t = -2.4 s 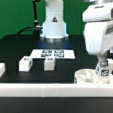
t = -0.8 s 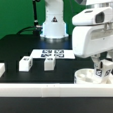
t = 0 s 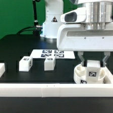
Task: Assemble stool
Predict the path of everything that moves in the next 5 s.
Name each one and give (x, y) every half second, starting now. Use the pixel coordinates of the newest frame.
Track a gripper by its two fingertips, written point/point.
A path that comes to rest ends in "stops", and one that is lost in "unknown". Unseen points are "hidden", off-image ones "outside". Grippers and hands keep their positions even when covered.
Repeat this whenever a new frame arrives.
white stool leg with tags: (50, 63) (50, 63) (50, 63) (50, 63) (50, 63) (50, 63) (50, 63) (50, 63) (50, 63) (50, 63) (53, 61)
gripper: (87, 66)/(100, 66) (76, 52)/(99, 52) (70, 50)/(94, 49) (49, 55)/(71, 55) (49, 55)/(70, 55) (44, 56)/(63, 56) (43, 60)/(62, 59) (42, 63)/(60, 62) (43, 62)/(60, 62) (44, 65)/(60, 65) (48, 65)/(56, 65)

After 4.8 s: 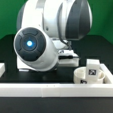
white stool leg with tags: (51, 63) (55, 59) (62, 56) (68, 53) (74, 51) (75, 54) (77, 54) (78, 53) (80, 51) (79, 53) (80, 56)
gripper: (47, 65)/(57, 65) (52, 60)/(61, 59) (62, 49)/(72, 49) (66, 50)/(77, 50) (68, 51)/(79, 50) (70, 51)/(81, 51) (71, 48)/(82, 47) (73, 49)/(83, 48) (73, 46)/(84, 45) (74, 47)/(85, 46) (75, 52)/(86, 51)

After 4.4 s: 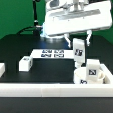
round white stool seat: (89, 77) (89, 76) (88, 76) (83, 76) (85, 76) stops
white stool leg with tags: (93, 70) (91, 70) (90, 70) (88, 69) (89, 69) stops
white stool leg with tags: (79, 52) (79, 55) (80, 59) (74, 59) (74, 60) stops
gripper: (74, 47)/(84, 46) (75, 52)/(86, 50) (75, 55)/(85, 54) (68, 54)/(80, 54) (68, 51)/(88, 49) (67, 46)/(88, 44) (66, 50)/(86, 47) (68, 49)/(88, 45) (68, 50)/(84, 45) (69, 54)/(76, 48) (69, 56)/(75, 50)

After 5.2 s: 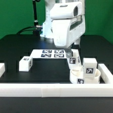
round white stool seat: (85, 76) (85, 76) (85, 76) (88, 76) stops
white stool leg with tags: (90, 69) (90, 69) (89, 69) (86, 68) (82, 67) (78, 66) (77, 65) stops
white stool leg with tags: (74, 60) (74, 60) (75, 60) (80, 60) (84, 60) (89, 60) (92, 61) stops
gripper: (70, 56)/(76, 50) (71, 56)/(74, 53) (70, 55)/(78, 53) (76, 54)/(86, 53) (79, 53)/(88, 54) (88, 52)/(92, 54) (89, 51)/(95, 54) (90, 46)/(104, 47) (88, 47)/(107, 45) (87, 49)/(106, 44) (98, 52)/(106, 47)

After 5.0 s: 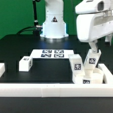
round white stool seat: (88, 76) (88, 76) (88, 76) (88, 77) (89, 77) (89, 77) (89, 76) (88, 75) (88, 74) (88, 73) (87, 72)
white stool leg with tags: (77, 65) (77, 65) (77, 65) (77, 66) (78, 66) (78, 66) (77, 64) (77, 62) (80, 59) (82, 57) (83, 56)
white stool leg with tags: (92, 61) (92, 61) (92, 61) (92, 61) (91, 62) (92, 61) (93, 61) (94, 61) (96, 61) stops
gripper: (98, 52)/(106, 47) (99, 53)/(99, 48) (98, 56)/(93, 51) (92, 56)/(90, 53) (91, 56)/(91, 53) (88, 55)/(95, 53) (88, 55)/(98, 54) (89, 55)/(99, 55) (93, 54)/(99, 55) (97, 53)/(98, 56) (99, 53)/(96, 56)

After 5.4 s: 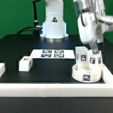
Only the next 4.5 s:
gripper: (101, 44)/(98, 49) (97, 44)/(104, 45) (97, 45)/outside (94, 49)/outside (95, 53)/(109, 47) (90, 57)/(102, 53) (90, 58)/(99, 55) (91, 58)/(98, 56) (91, 57)/(101, 56) (93, 56)/(102, 56)

